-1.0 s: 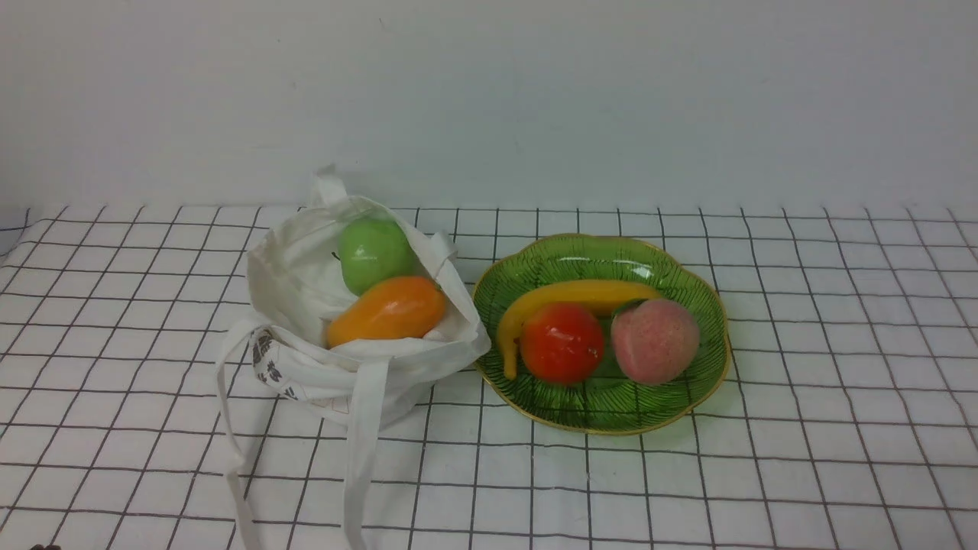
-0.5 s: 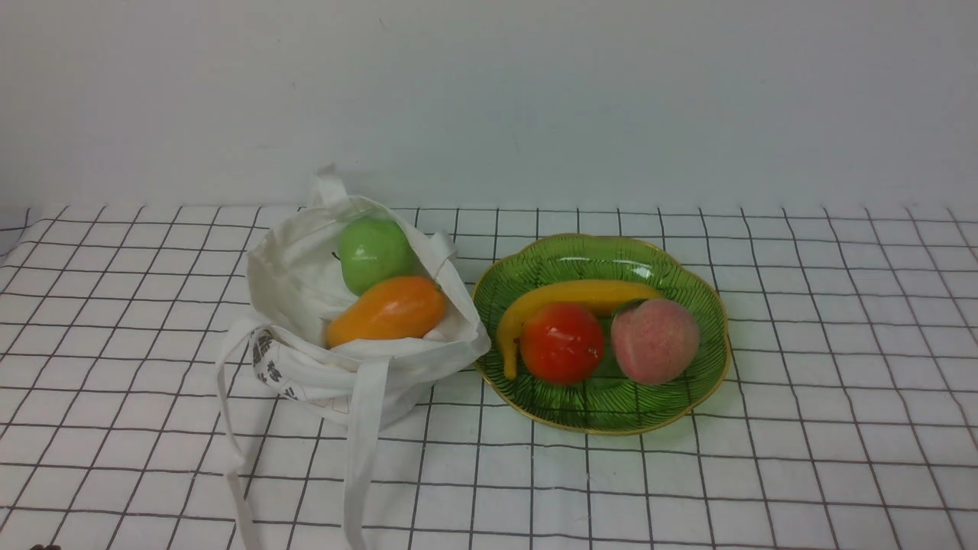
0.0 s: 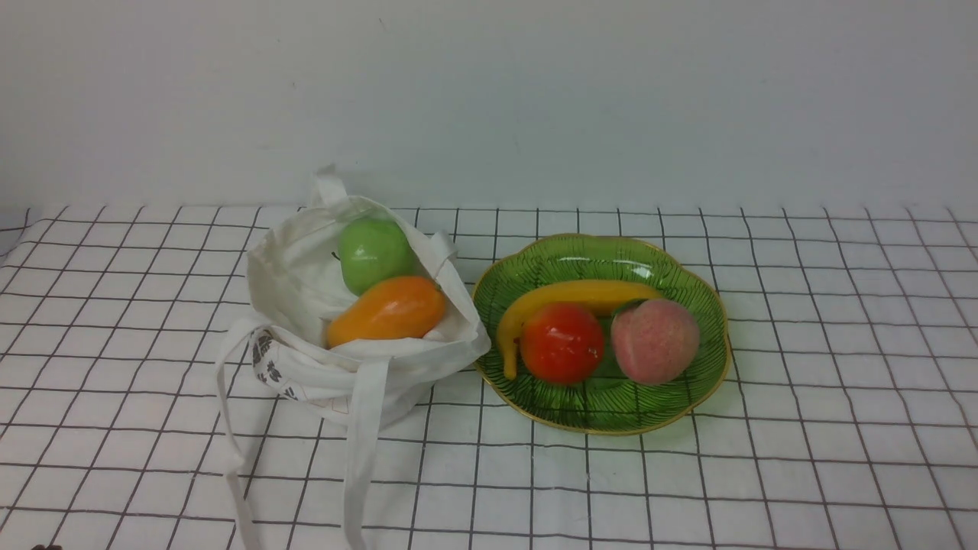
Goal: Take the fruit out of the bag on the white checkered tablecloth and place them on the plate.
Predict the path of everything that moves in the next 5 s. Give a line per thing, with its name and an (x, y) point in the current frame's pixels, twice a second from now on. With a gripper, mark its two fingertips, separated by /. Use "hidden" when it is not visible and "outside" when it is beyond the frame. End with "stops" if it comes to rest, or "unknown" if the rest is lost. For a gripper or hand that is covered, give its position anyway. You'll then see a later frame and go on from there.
orange mango: (388, 313) (388, 313) (388, 313) (388, 313) (388, 313) (388, 313) (382, 319) (382, 327) (342, 295) (463, 229) (568, 253)
robot's left gripper: outside outside (166, 543)/(166, 543) (202, 523)/(203, 523) (319, 395)/(321, 396) (336, 285)/(390, 303) (366, 282)/(426, 316) (376, 307)/(425, 336) (336, 258)/(387, 292) (438, 193)/(507, 193) (568, 222)/(627, 235)

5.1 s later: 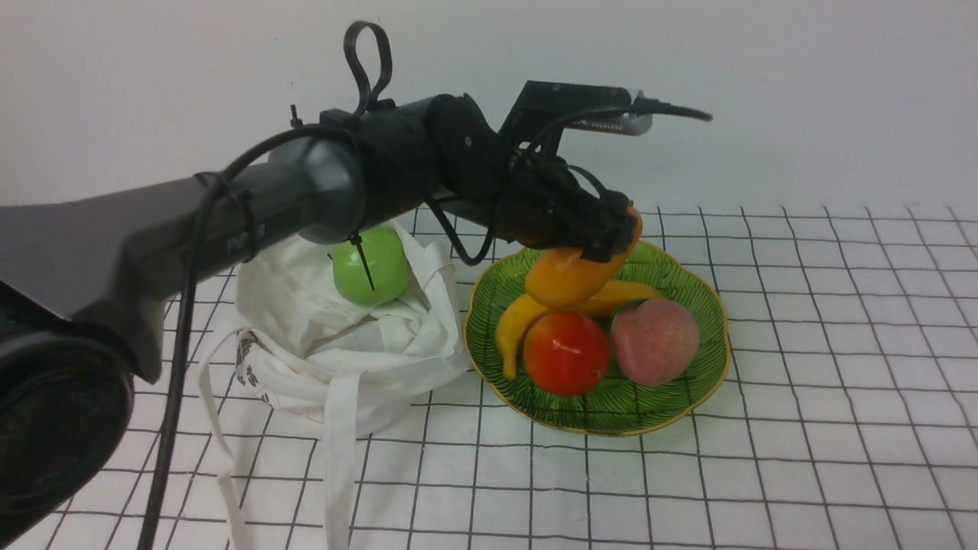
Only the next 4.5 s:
orange mango: (582, 257) (609, 304) stops
round red fruit: (565, 353) (578, 377) (568, 364) (561, 359) stops
pink peach: (656, 341) (674, 356) stops
robot's left gripper: (568, 225)/(627, 238) (564, 228)/(633, 245) (473, 196)/(474, 197) (348, 424)/(348, 424) (292, 530)/(292, 530) (100, 536)/(100, 536) outside stops

